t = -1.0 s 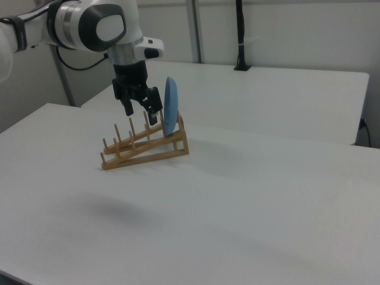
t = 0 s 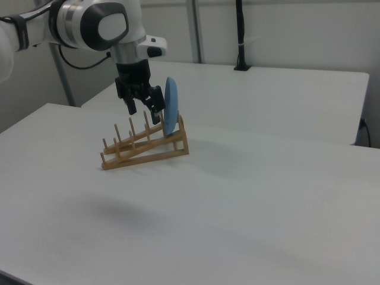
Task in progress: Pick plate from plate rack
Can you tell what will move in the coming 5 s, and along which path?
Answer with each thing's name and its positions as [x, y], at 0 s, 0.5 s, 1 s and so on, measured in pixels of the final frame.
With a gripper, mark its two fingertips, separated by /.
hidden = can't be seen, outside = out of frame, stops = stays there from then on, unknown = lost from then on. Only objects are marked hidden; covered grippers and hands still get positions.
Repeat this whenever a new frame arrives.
blue plate: [171, 106] [171, 106] [171, 106] [171, 106] [171, 106] [171, 106] [171, 105] [170, 104] [170, 102] [168, 86] [169, 76]
gripper: [157, 123]/[135, 115] [157, 123]/[135, 114] [152, 98]/[129, 92] [152, 68]/[130, 75] [169, 77]/[151, 86] [178, 78]/[164, 86] [182, 85]/[170, 92] [180, 86]/[174, 90] [176, 87]/[175, 88] [175, 73]/[174, 74] [178, 44]/[177, 44]

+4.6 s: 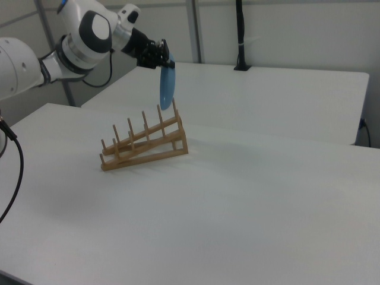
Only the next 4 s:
blue plate: [167, 81] [169, 74] [169, 76] [159, 130] [157, 158] [158, 173] [159, 180] stops
gripper: [174, 66]/[173, 67] [182, 42]/[181, 43] [185, 77]/[183, 76] [182, 137]/[180, 135] [180, 167]/[178, 165] [183, 181]/[181, 179] [186, 192]/[179, 187] [193, 182]/[170, 169] [162, 142]/[137, 134]

